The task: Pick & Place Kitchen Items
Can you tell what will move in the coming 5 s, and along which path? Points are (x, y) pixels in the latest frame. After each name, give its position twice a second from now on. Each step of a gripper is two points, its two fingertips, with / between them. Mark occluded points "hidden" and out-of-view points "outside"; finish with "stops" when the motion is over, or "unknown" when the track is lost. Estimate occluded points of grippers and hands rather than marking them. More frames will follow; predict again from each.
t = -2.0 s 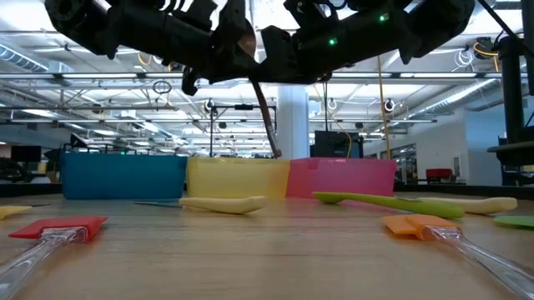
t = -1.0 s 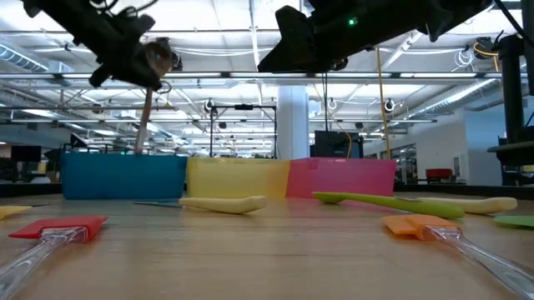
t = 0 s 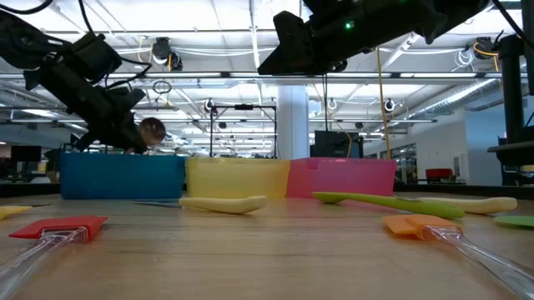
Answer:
green plastic spoon: (389, 203) (389, 203) (389, 203) (389, 203) (389, 203) (389, 203) (389, 203) (372, 184) (328, 134) (296, 76) (275, 35)
cream-handled knife: (452, 203) (452, 203) (452, 203) (452, 203) (452, 203) (452, 203) (452, 203) (455, 203) (462, 202) stops
blue plastic bin: (123, 176) (109, 176) stops
robot's left gripper: (144, 151)/(146, 150) (131, 175)/(135, 174) (132, 183)/(137, 181) (130, 183)/(139, 180) (153, 140)/(162, 135) (183, 75)/(184, 65) (184, 67)/(184, 56) (184, 64)/(183, 53) (185, 66)/(183, 54) (211, 67)/(209, 53) (256, 56)/(256, 41)
robot's right gripper: (262, 71)/(274, 72) (262, 72)/(274, 72) (262, 72)/(274, 72) (262, 72)/(274, 72) (278, 110)/(288, 110) (325, 164)/(338, 168) (359, 188)/(371, 189) (349, 197)/(356, 198) (307, 154)/(308, 154) (274, 49)/(275, 51) (254, 19)/(255, 22)

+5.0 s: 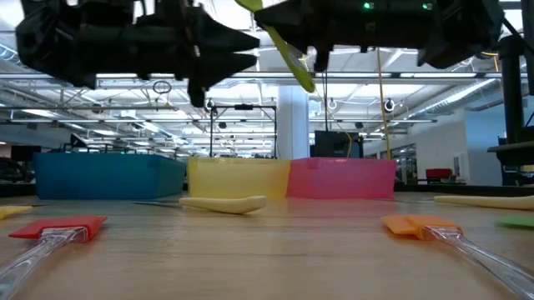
green plastic spoon: (275, 35) (265, 40) (245, 41) (217, 38) (189, 35) (170, 65) (151, 95) (145, 126) (140, 146) hidden hidden
robot's left gripper: (256, 56)/(256, 41) (276, 57)/(280, 44) (277, 58)/(278, 54) (251, 68)/(252, 64) (201, 46)/(202, 43) (156, 80)/(156, 78) (150, 110)/(151, 108) (143, 145)/(144, 144) (134, 169)/(136, 168) (122, 192)/(126, 191) (122, 189)/(128, 187)
robot's right gripper: (254, 19)/(255, 22) (245, 23)/(246, 25) (243, 35)/(246, 41) (242, 54)/(250, 65) (252, 106)/(261, 113) (261, 125)/(269, 131) (265, 131)/(274, 138) (266, 128)/(273, 135) stops

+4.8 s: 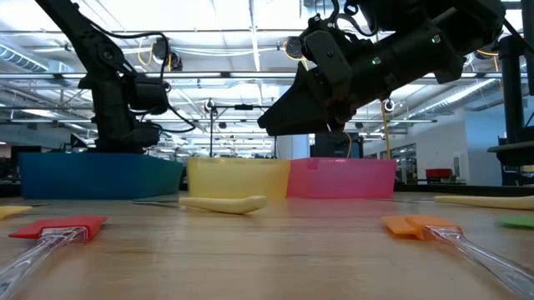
cream-handled knife: (466, 202) (466, 202) (466, 202) (466, 202) (466, 202) (466, 202) (453, 193) (395, 148) (348, 106) (324, 112) hidden
robot's left gripper: (122, 192)/(128, 191) (134, 163)/(140, 160) (148, 116)/(152, 109) (149, 108)/(152, 101) (159, 92)/(160, 83) (175, 85)/(175, 74) (177, 88)/(177, 77) (182, 79)/(182, 67) (184, 66)/(184, 53) (183, 64)/(184, 51) (187, 67)/(188, 56)
robot's right gripper: (265, 127)/(273, 133) (265, 126)/(273, 134) (267, 127)/(275, 134) (350, 148)/(356, 150) (426, 166)/(435, 164) (454, 194)/(461, 190) (443, 196)/(444, 195) (376, 125)/(376, 127) (318, 47)/(319, 49) (326, 115)/(329, 116) (330, 155)/(333, 154)

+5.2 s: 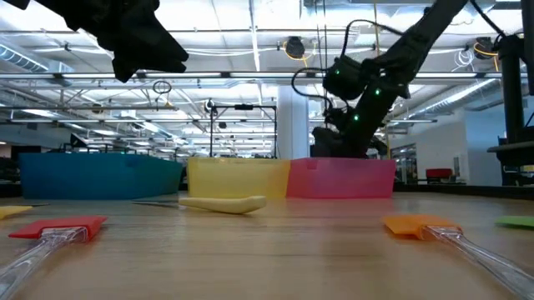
cream-handled knife: (202, 204) (202, 204) (202, 204) (202, 204) (202, 204) (201, 204) (195, 205) (189, 205) (203, 203) stops
robot's right gripper: (335, 169)/(337, 169) (339, 182)/(344, 182) (321, 148)/(329, 149) (276, 86)/(281, 91) (249, 107)/(255, 114) (213, 151)/(222, 155) (231, 176)/(237, 178) (227, 211)/(232, 209) (240, 205)/(244, 200) (244, 191)/(248, 188) (257, 211)/(262, 207)

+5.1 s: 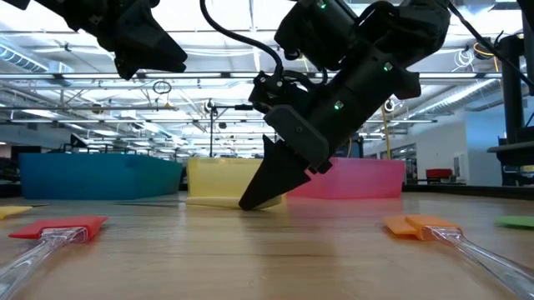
cream-handled knife: (204, 202) (202, 201) (205, 193) (230, 129) (278, 85) (311, 124) hidden hidden hidden hidden hidden
robot's right gripper: (257, 210)/(262, 207) (256, 206)/(259, 205) (255, 194)/(258, 193) (274, 131)/(276, 131) (302, 85)/(306, 83) (326, 121)/(332, 120) (350, 163)/(355, 161) (352, 170)/(356, 168) (348, 169)/(353, 168) (345, 168)/(351, 166) (329, 151)/(337, 150)

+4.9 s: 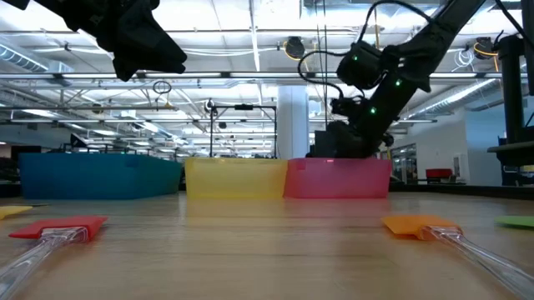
steel-bladed knife: (22, 206) (22, 206) (22, 206) (22, 206) (22, 206) (22, 206) (22, 206) (22, 206) (22, 206) (24, 206) (37, 208)
robot's left gripper: (186, 68)/(186, 58) (184, 71)/(184, 61) (173, 86)/(174, 77) (160, 67)/(158, 51) (147, 59)/(146, 39) (116, 70)/(119, 54) outside outside outside outside outside
robot's right gripper: (336, 160)/(344, 159) (310, 111)/(316, 112) (310, 89)/(313, 97) (314, 83)/(316, 92) (313, 84)/(315, 92) (305, 70)/(306, 75) stops

